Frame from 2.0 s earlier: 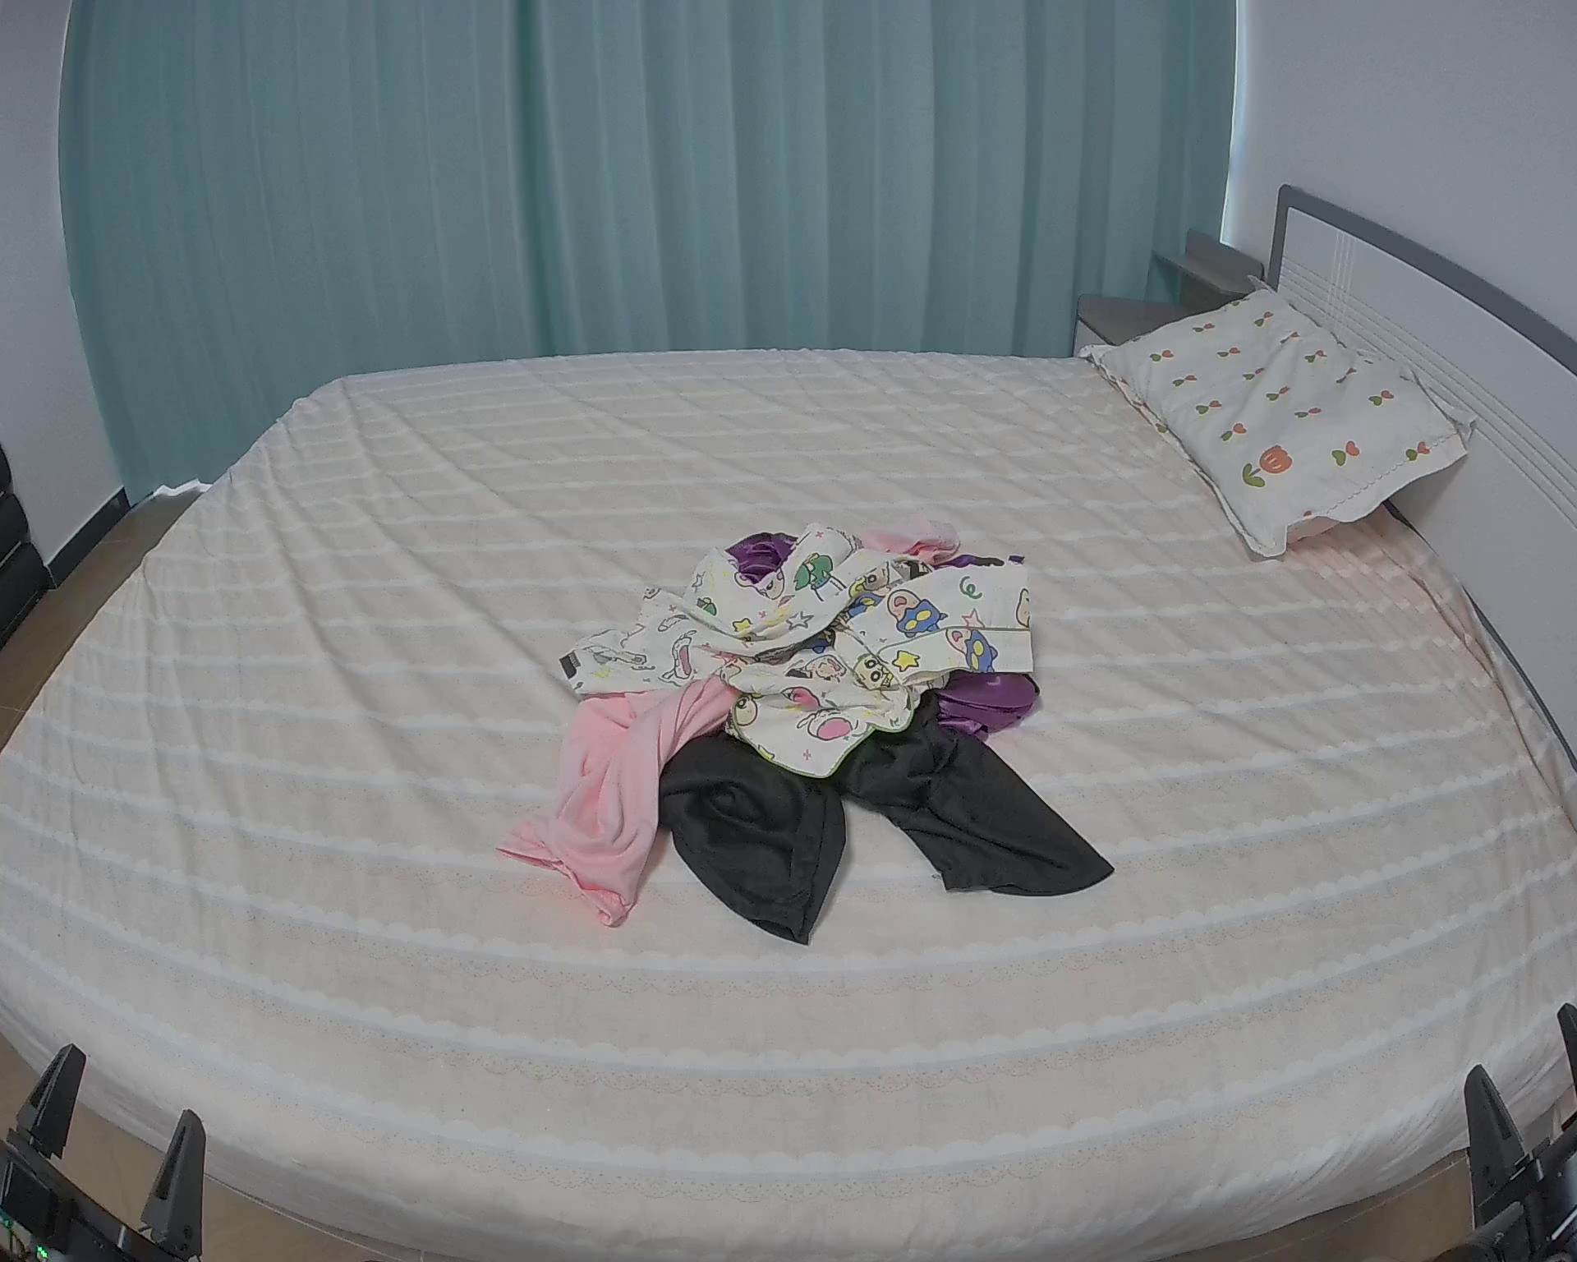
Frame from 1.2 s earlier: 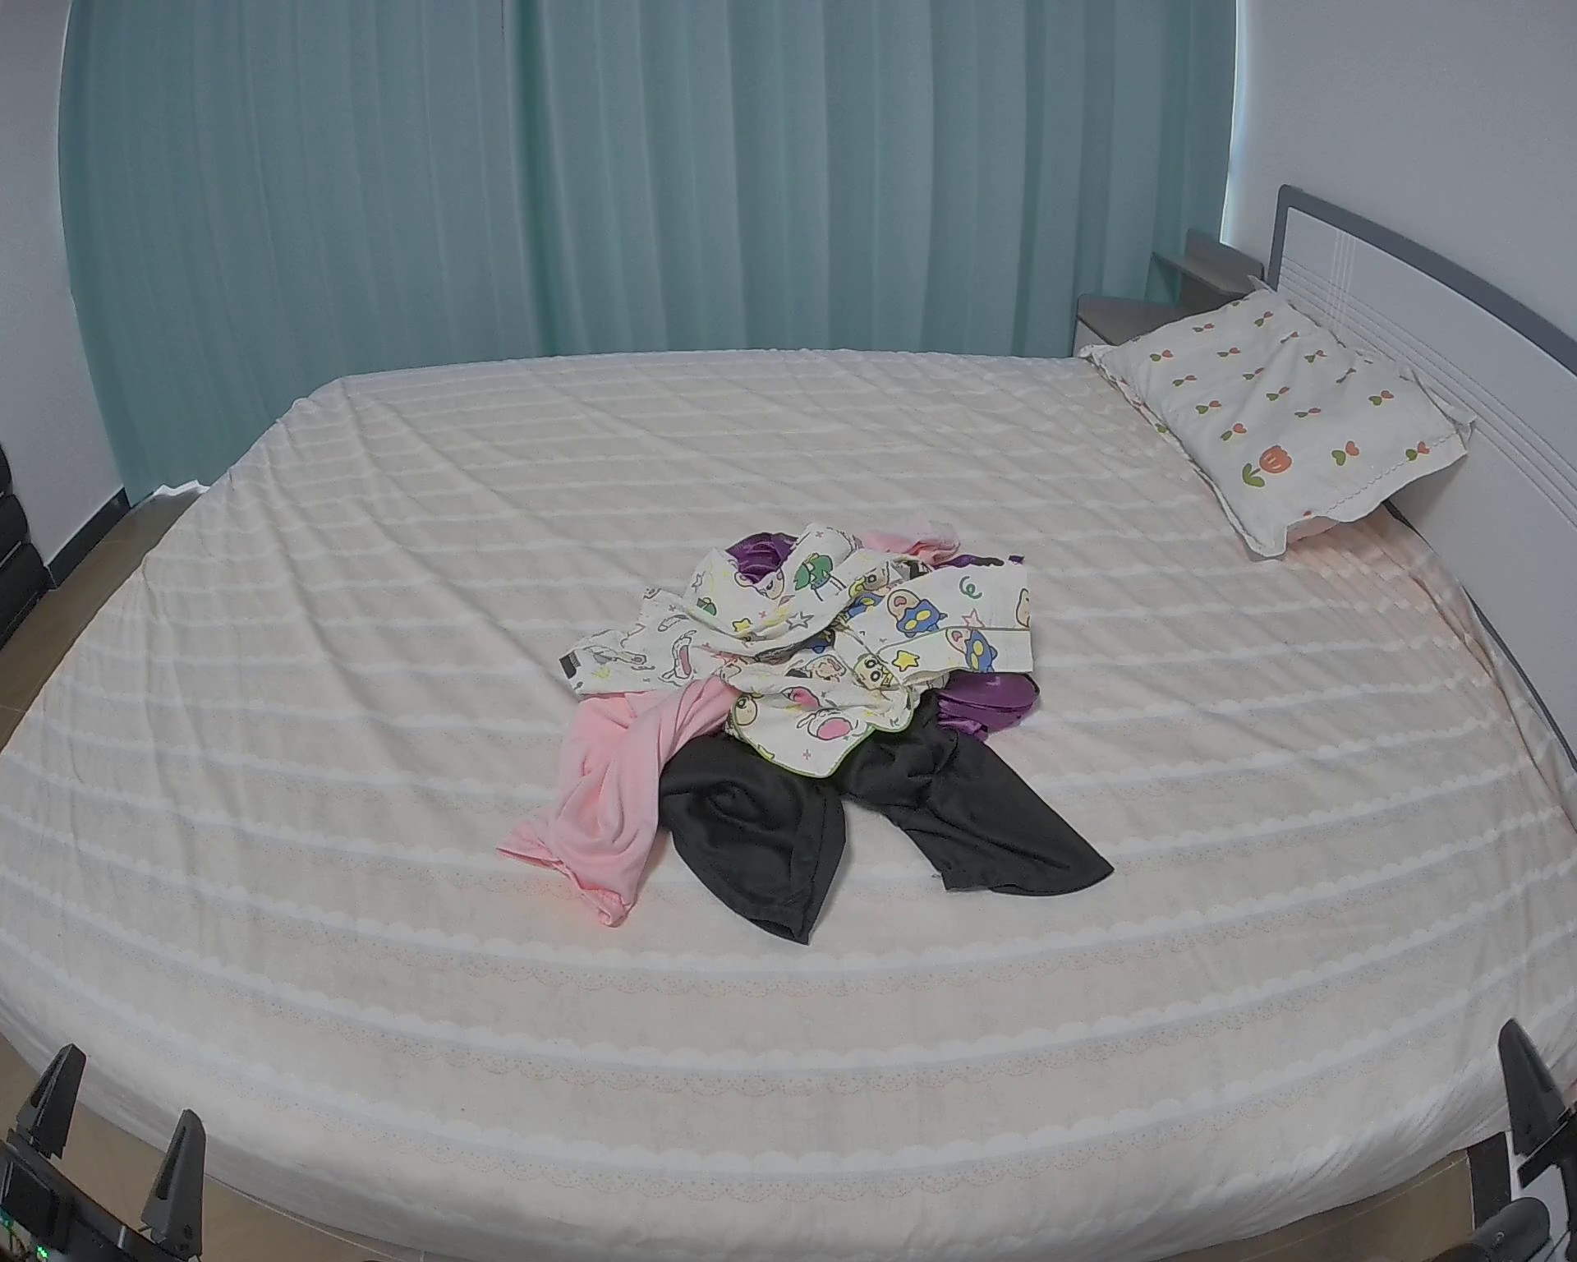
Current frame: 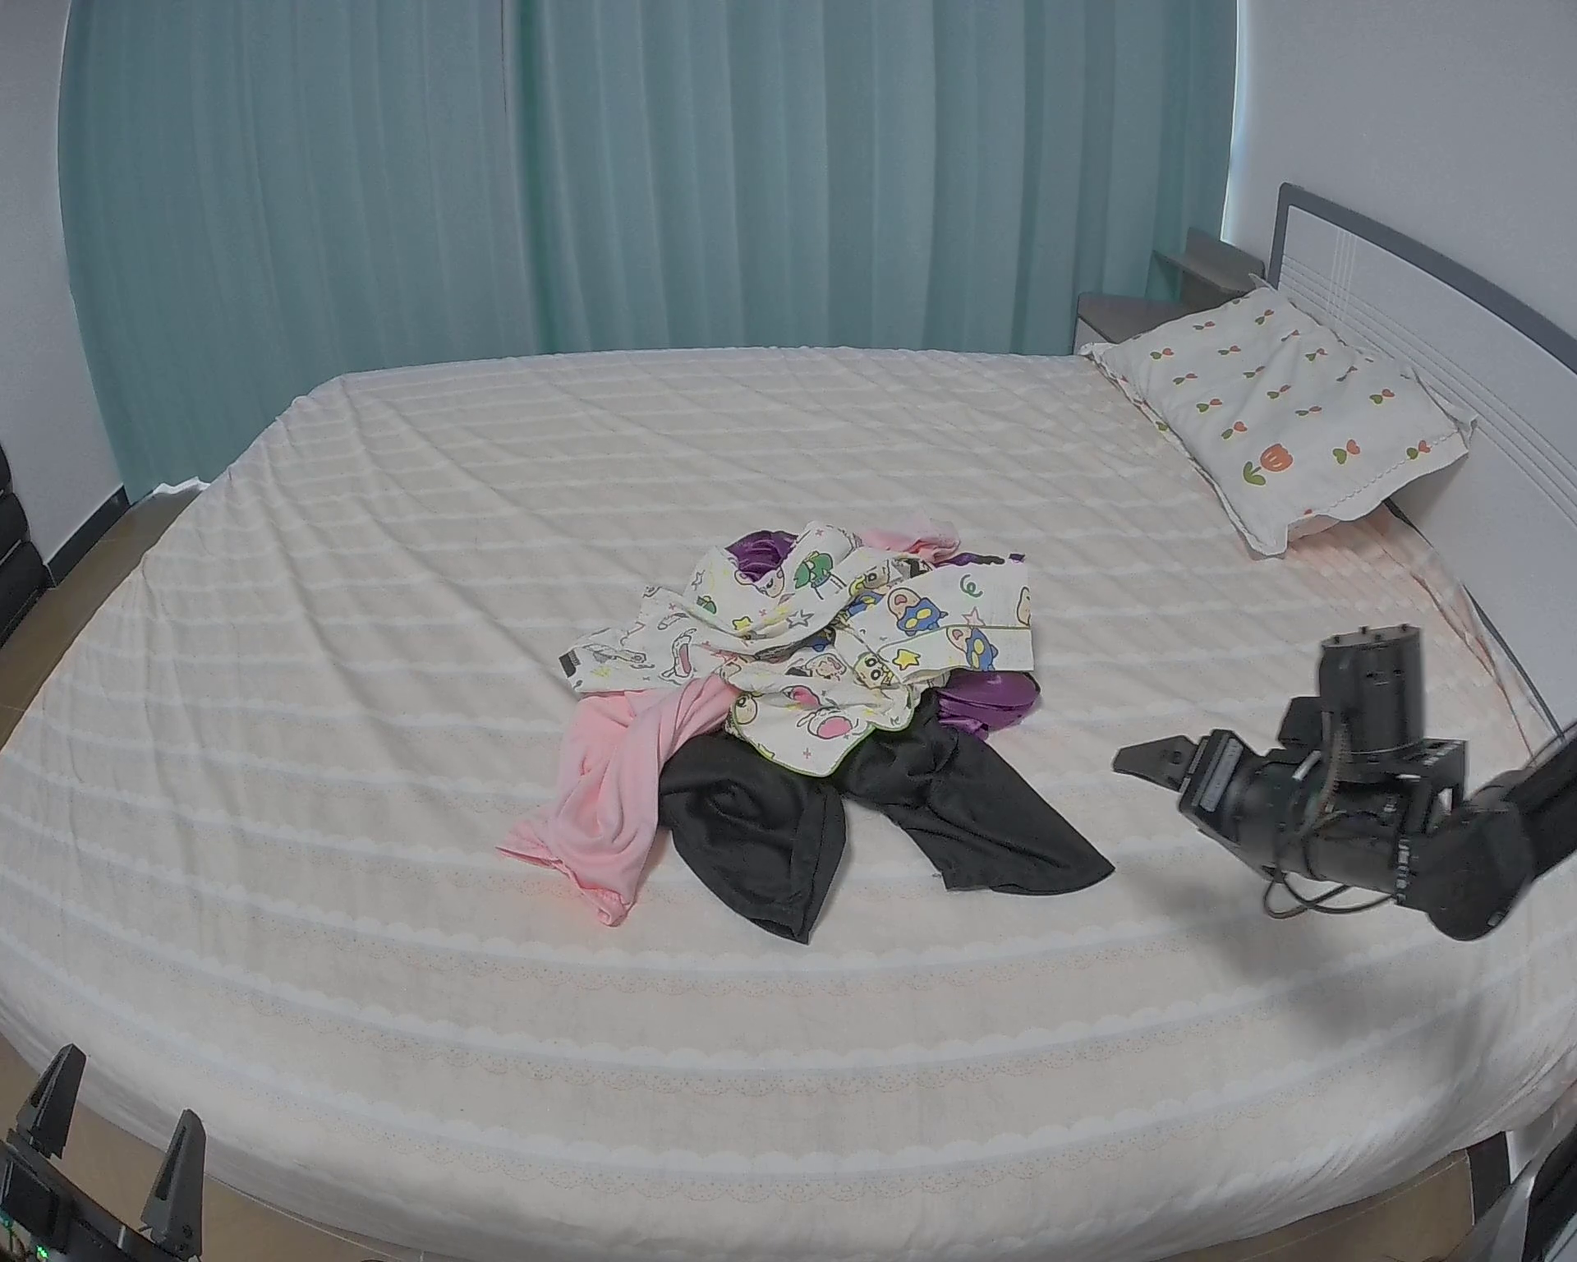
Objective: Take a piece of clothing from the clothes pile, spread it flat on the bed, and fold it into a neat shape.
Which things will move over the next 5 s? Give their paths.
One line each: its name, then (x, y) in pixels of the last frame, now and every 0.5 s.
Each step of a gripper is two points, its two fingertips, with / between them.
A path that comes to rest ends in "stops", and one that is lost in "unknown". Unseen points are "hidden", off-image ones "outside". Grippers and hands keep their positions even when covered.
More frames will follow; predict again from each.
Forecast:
robot's left gripper: (79, 1051)/(191, 1115) (79, 1051)/(191, 1115) (79, 1051)/(191, 1115) (79, 1051)/(191, 1115) (79, 1051)/(191, 1115) (79, 1050)/(192, 1115) (88, 1050)/(207, 1128) (86, 1040)/(186, 1109) (161, 971)/(253, 1014) (347, 959)/(455, 965) (594, 910)/(709, 881)
robot's right gripper: (1124, 758)/(1206, 821) (1023, 791)/(1099, 859) (1045, 793)/(1127, 852) (981, 796)/(1064, 852) (983, 824)/(1000, 837) (1042, 876)/(1047, 882) (1077, 900)/(1080, 905) (1081, 905)/(1084, 910) stops

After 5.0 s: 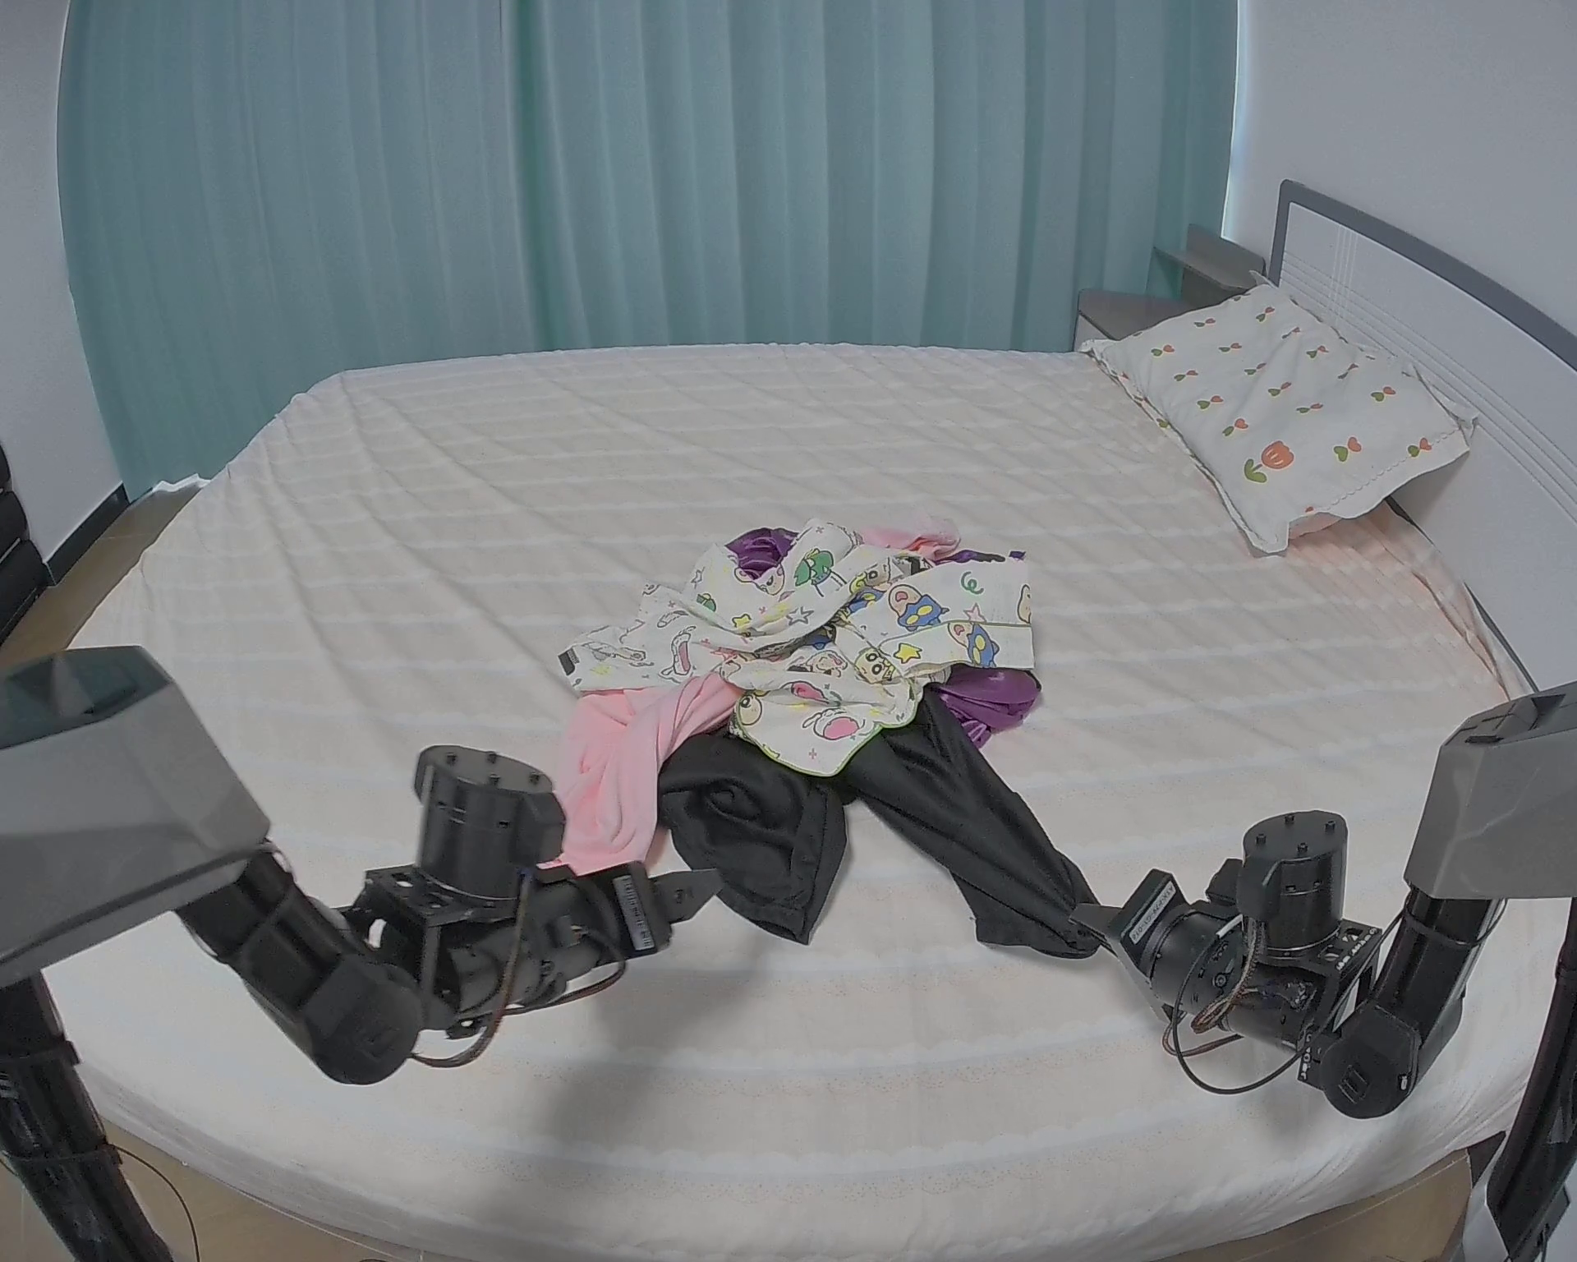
black T-shirt: (870, 806) (872, 808) (872, 808) (868, 779) (866, 749) (883, 796) (899, 843) (902, 801) (904, 784) stops
robot's left gripper: (594, 910)/(709, 881) (701, 904)/(815, 875) (756, 896)/(775, 891) (731, 833)/(738, 829) (613, 520)/(620, 512) (473, 512)/(479, 503) (488, 662)/(494, 654) (510, 708)/(515, 700) (520, 707)/(526, 699) stops
robot's right gripper: (1079, 912)/(1083, 918) (1079, 919)/(1083, 925) (1077, 921)/(1081, 926) (1072, 866)/(1076, 870) (1203, 456)/(1203, 463) (1347, 386)/(1344, 393) (1319, 583)/(1317, 589) (1315, 603)/(1313, 609) (1327, 578)/(1325, 585) (1316, 562)/(1317, 569) (1325, 556)/(1326, 562)

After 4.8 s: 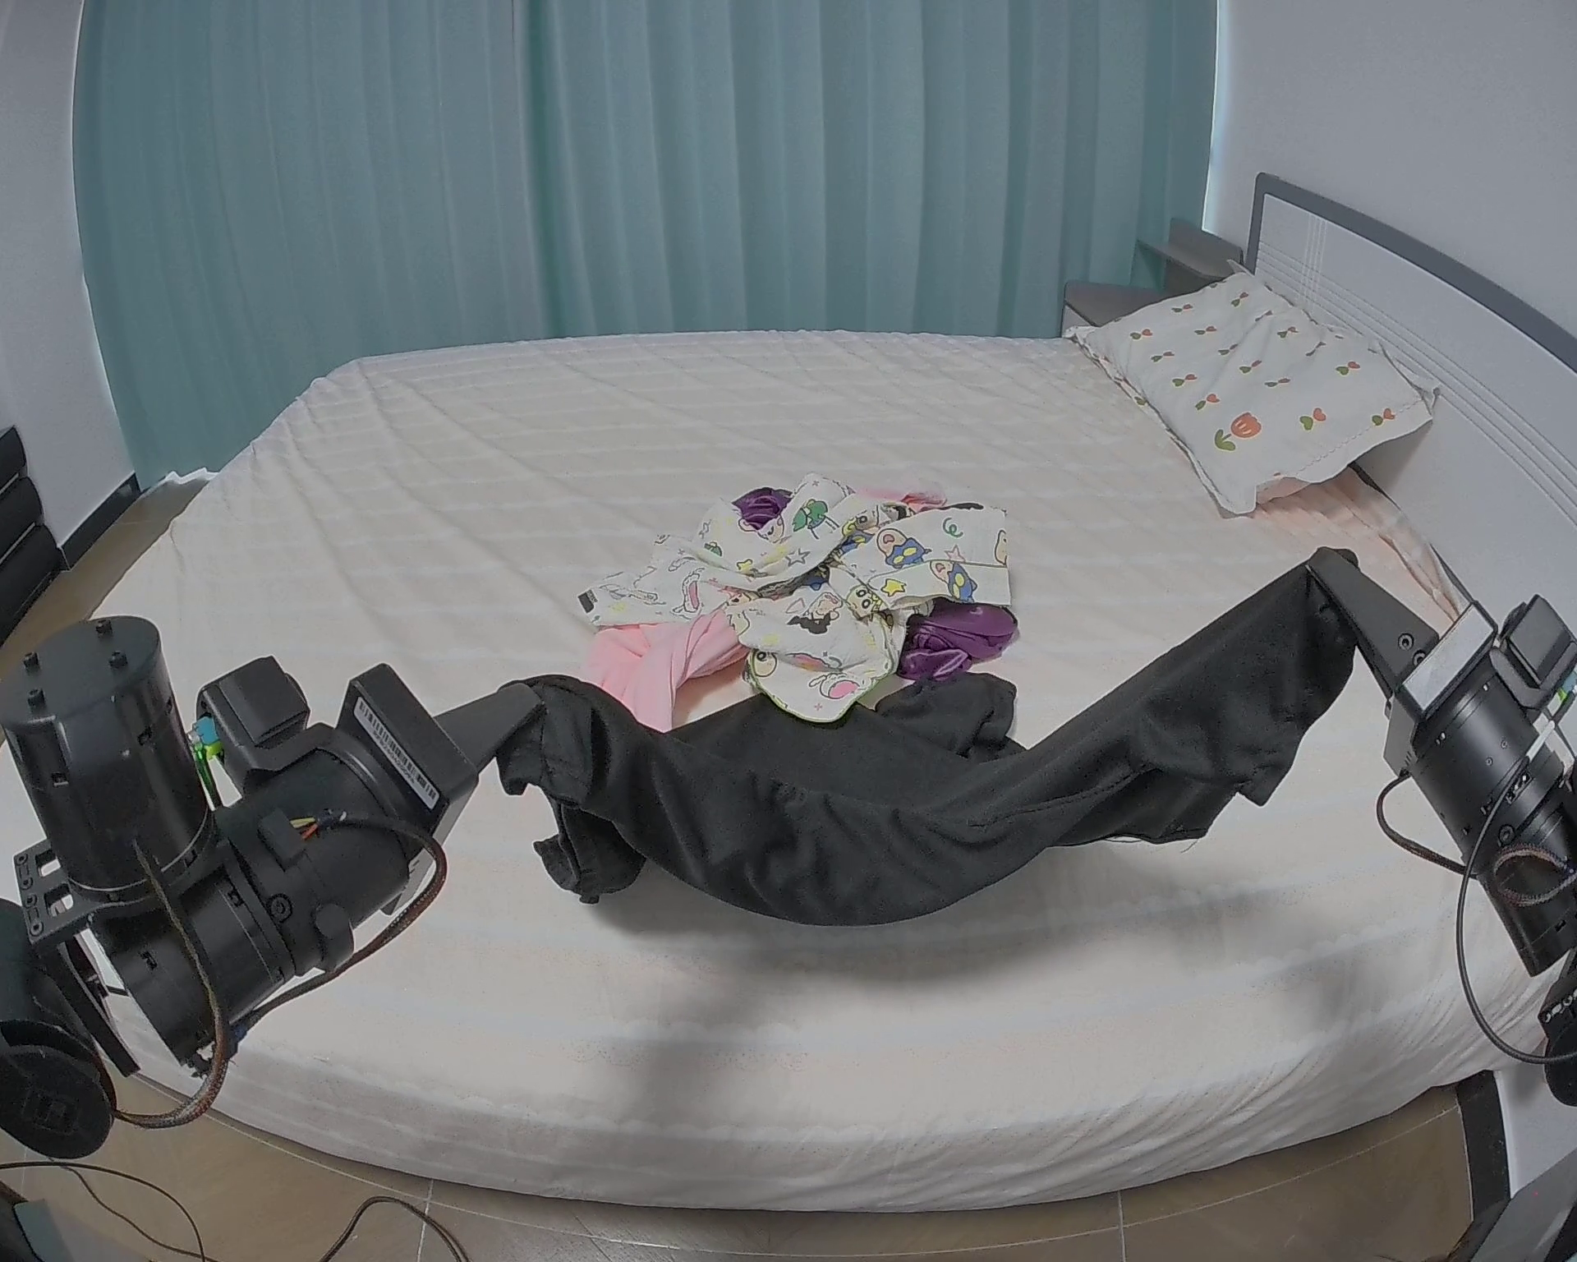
black T-shirt: (907, 776) (902, 771) (880, 779) (866, 790) (852, 796) (862, 786) (932, 753) (994, 751) (968, 806) (965, 873) (962, 931)
robot's left gripper: (527, 708)/(531, 700) (531, 705)/(537, 697) (520, 678)/(525, 669) (506, 651)/(510, 643) (499, 651)/(503, 643) (489, 636)/(494, 627) (407, 472)/(411, 460) (457, 498)/(462, 487) (545, 574)/(551, 566) (581, 611)/(586, 603) (611, 684)/(616, 677)
robot's right gripper: (1322, 558)/(1322, 564) (1339, 542)/(1340, 549) (1376, 516)/(1377, 522) (1404, 509)/(1406, 515) (1399, 525)/(1400, 531) (1385, 574)/(1386, 578) outside (1482, 210)/(1482, 219) (1322, 279)/(1325, 286) (1279, 332)/(1282, 338) (1210, 428)/(1214, 434)

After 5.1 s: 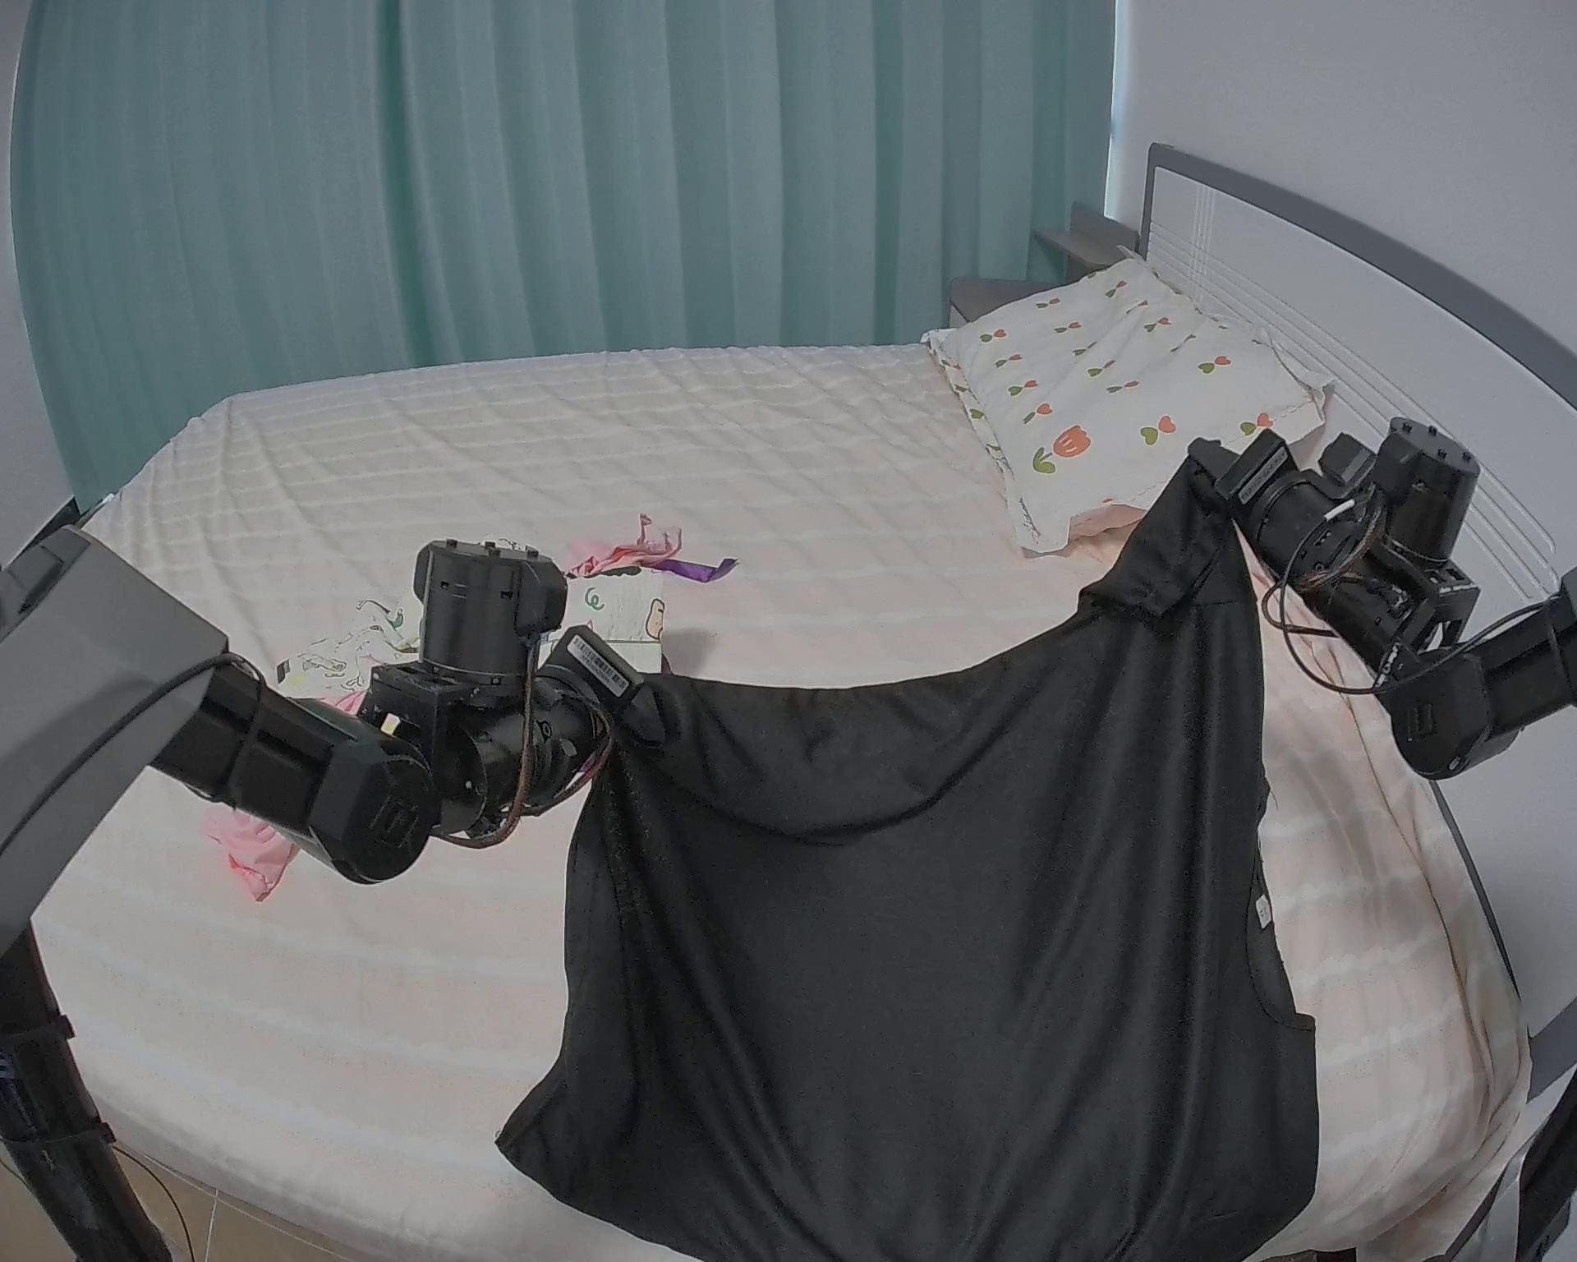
black T-shirt: (961, 942) (950, 968) (938, 995) (935, 997) (937, 983) (939, 969) (936, 946) (936, 946) (925, 949) (912, 955) (909, 956)
robot's left gripper: (613, 703)/(619, 696) (565, 799)/(632, 705) (529, 827)/(596, 733) (512, 909)/(586, 812) (553, 1052)/(649, 971) (544, 1110)/(646, 1041) (526, 1100)/(623, 1028) (524, 1083)/(606, 1021) (534, 1110)/(541, 1107) (490, 1187)/(497, 1186) (437, 1190)/(565, 1170)
robot's right gripper: (1196, 449)/(1200, 455) (1128, 549)/(1185, 624) (1152, 627)/(1207, 702) (1196, 722)/(1252, 797) (1237, 853)/(1286, 919) (1250, 863)/(1295, 929) (1244, 876)/(1291, 941) (1241, 878)/(1289, 943) (1242, 878)/(1289, 943) (1244, 886)/(1295, 947) (1256, 934)/(1319, 978)

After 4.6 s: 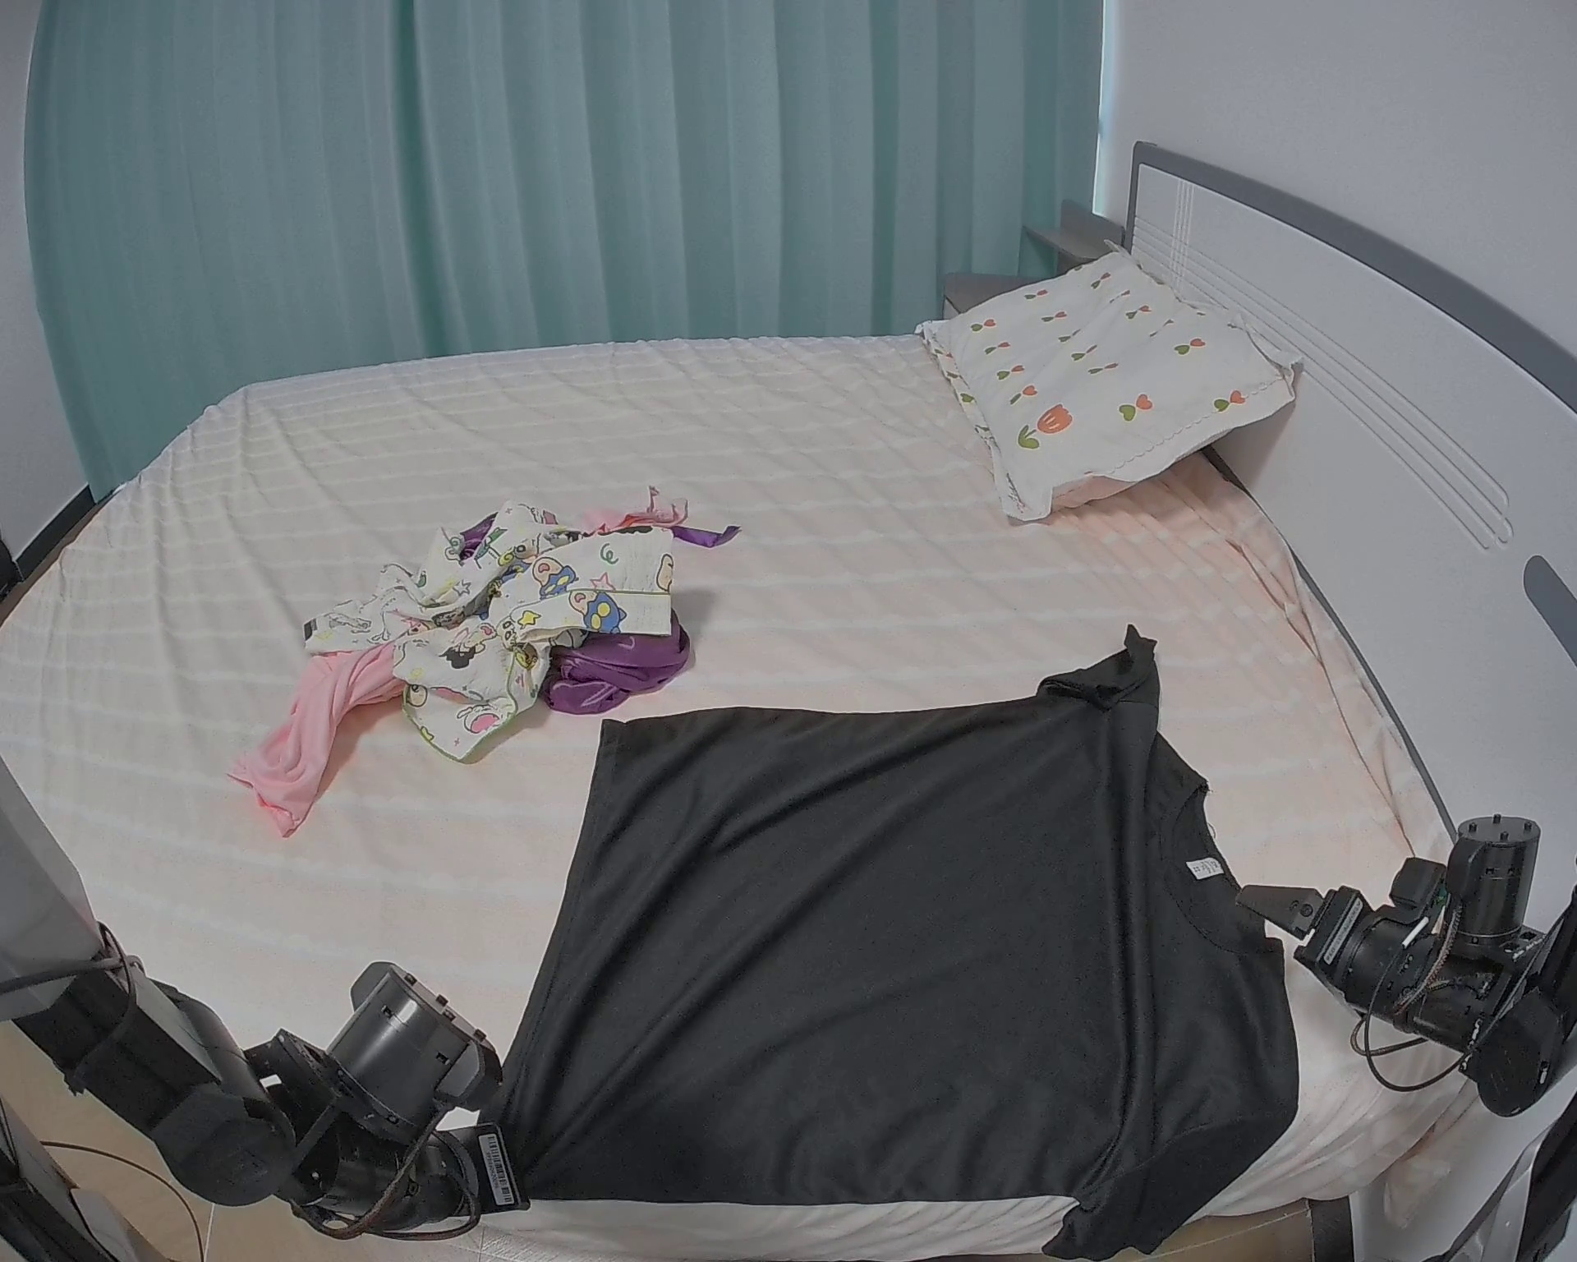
black T-shirt: (909, 956) (909, 956) (909, 956) (909, 956) (911, 956) (920, 952) (929, 947) (931, 946) (914, 946) (857, 953) (843, 986)
robot's left gripper: (491, 1189)/(501, 1188) (441, 1176)/(567, 1151) (472, 1108)/(579, 1049) (501, 1048)/(584, 959) (497, 1053)/(579, 963) (488, 1044)/(567, 952) (475, 1022)/(548, 926) (471, 999)/(539, 900) (473, 1001)/(540, 901) (466, 976)/(527, 870) (455, 959)/(514, 851)
robot's right gripper: (1246, 891)/(1300, 948) (1256, 925)/(1317, 969) (1218, 828)/(1274, 872) (1183, 832)/(1230, 870) (1245, 835)/(1247, 839) (1293, 808)/(1295, 811) (1317, 794)/(1319, 798) (1298, 760)/(1340, 817) (1262, 752)/(1309, 808) (1215, 765)/(1269, 819) (1201, 779)/(1256, 830)

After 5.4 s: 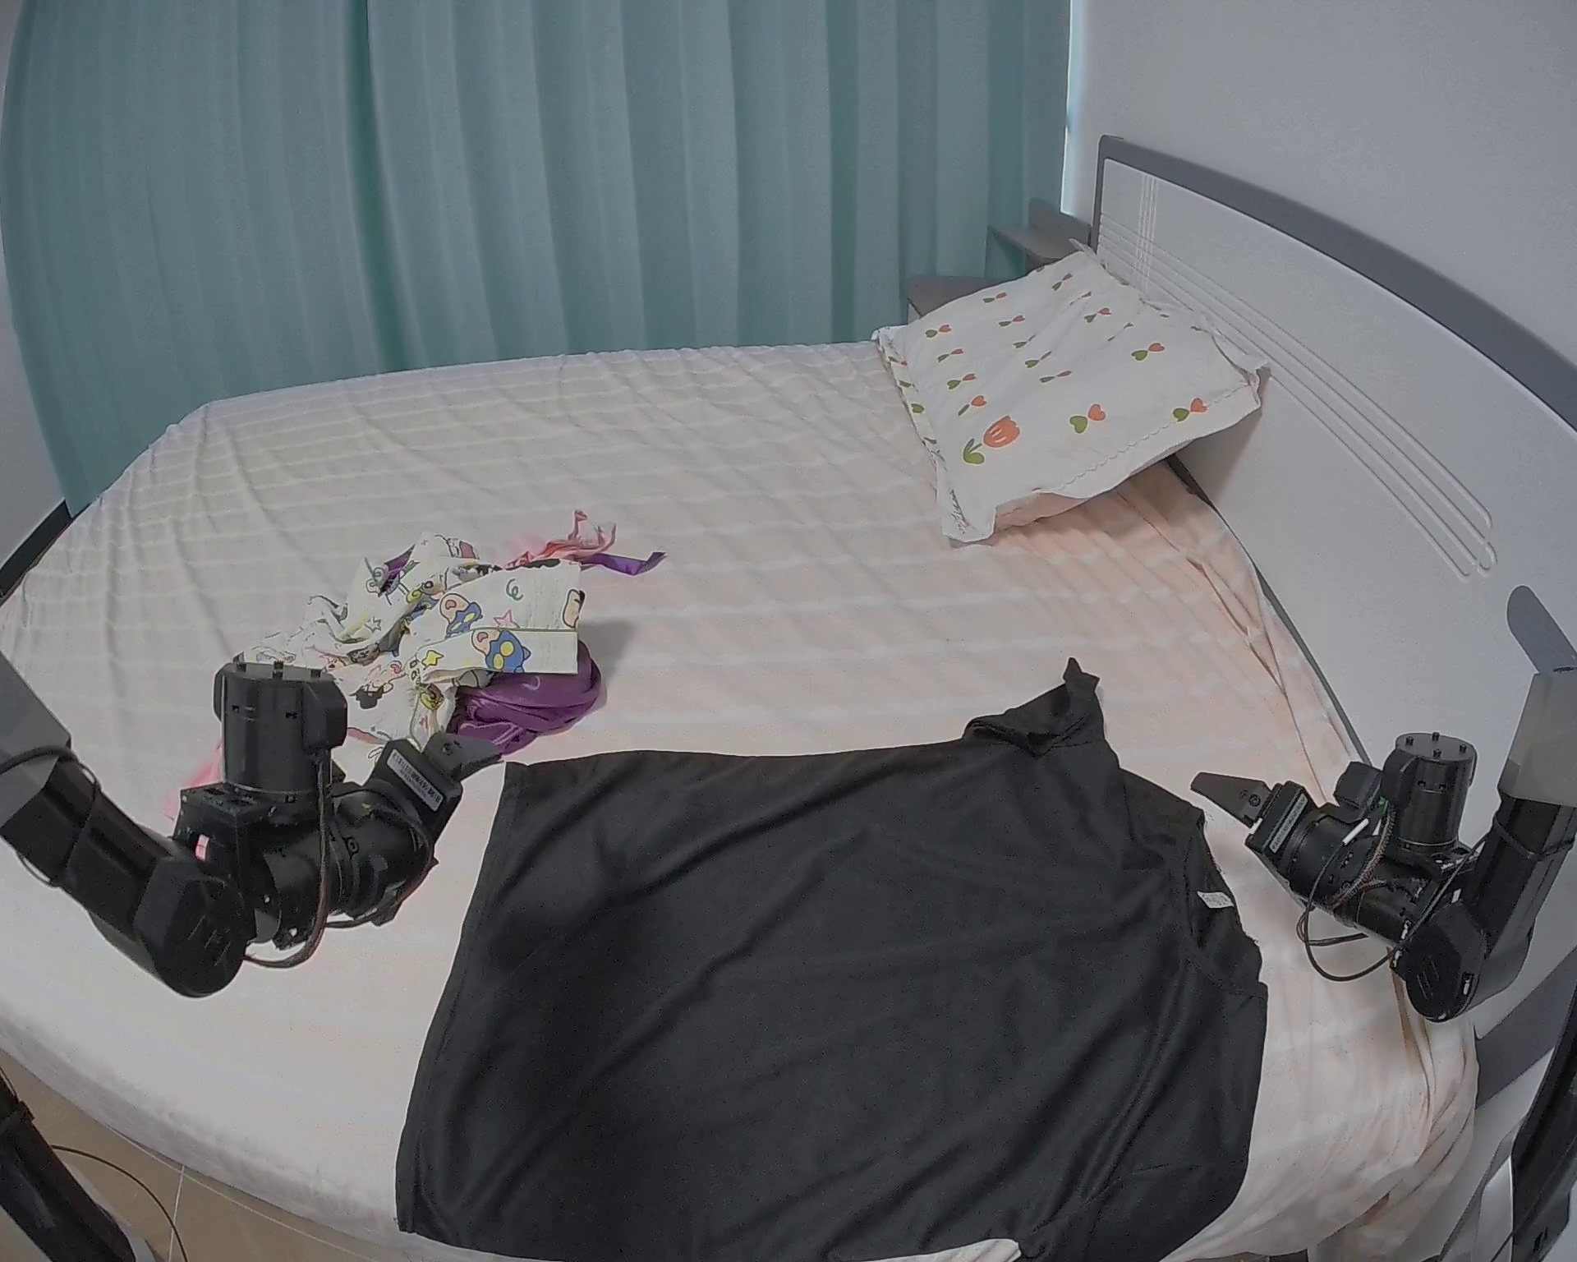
robot's left gripper: (435, 861)/(497, 758) (463, 803)/(541, 733) (481, 812)/(561, 753) (505, 776)/(510, 771) (466, 763)/(481, 748) (428, 772)/(491, 687) (428, 904)/(482, 796) (412, 978)/(447, 860) (406, 995)/(440, 877) (401, 1003)/(434, 886) (401, 1005)/(434, 889)
robot's right gripper: (1199, 780)/(1249, 838) (1196, 787)/(1246, 845) (1192, 795)/(1243, 853) (1189, 801)/(1240, 859) (1188, 803)/(1239, 860) (1179, 745)/(1225, 811) (1045, 641)/(1093, 727) (987, 687)/(1039, 767) (983, 588)/(1027, 668) (1020, 578)/(1065, 649) (1028, 641)/(1085, 695)

